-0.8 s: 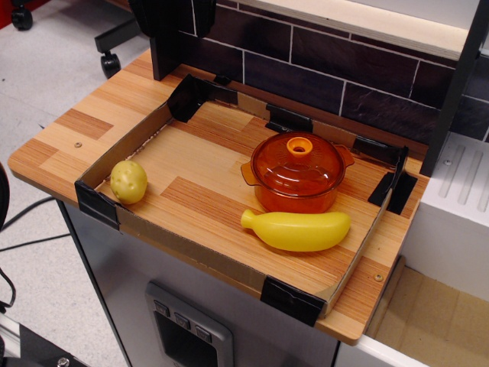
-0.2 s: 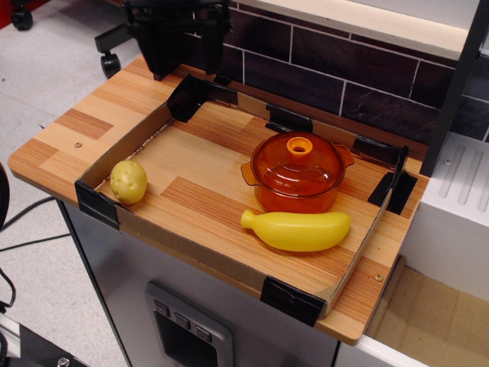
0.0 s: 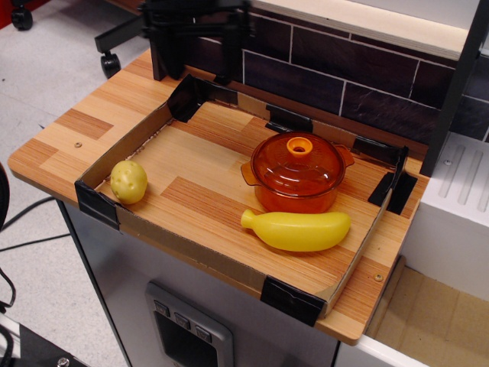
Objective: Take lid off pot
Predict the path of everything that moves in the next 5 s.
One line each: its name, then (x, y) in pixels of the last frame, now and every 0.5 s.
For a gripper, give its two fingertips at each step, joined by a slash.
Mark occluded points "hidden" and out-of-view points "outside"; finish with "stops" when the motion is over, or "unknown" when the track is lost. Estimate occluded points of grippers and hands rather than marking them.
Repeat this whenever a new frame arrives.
orange transparent pot lid: (298, 162) (298, 162) (298, 162) (298, 162) (298, 162) (299, 161) (285, 136) (243, 90) (196, 97) (194, 110) (209, 112)
black robot gripper: (174, 78)/(231, 79) (223, 95)/(284, 93) (254, 112)/(317, 113) (266, 136)/(329, 140) (270, 157)/(324, 162) (277, 159)/(316, 163) (266, 134)/(297, 136) (223, 86)/(253, 84) (178, 93)/(206, 91) (177, 107)/(204, 105) (193, 110)/(220, 110)

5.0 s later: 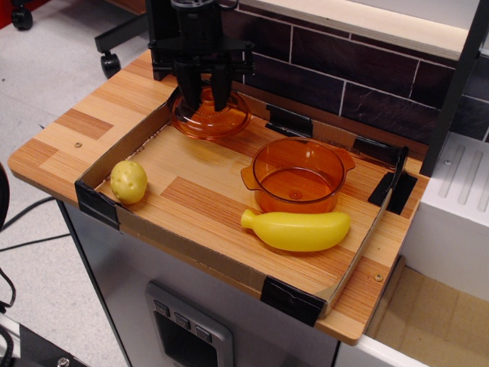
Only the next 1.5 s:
orange transparent pot lid: (209, 112) (206, 133) stops
black robot gripper: (193, 110)/(220, 110) (189, 112)/(228, 114) (182, 107)/(232, 108) (166, 44)/(223, 46)

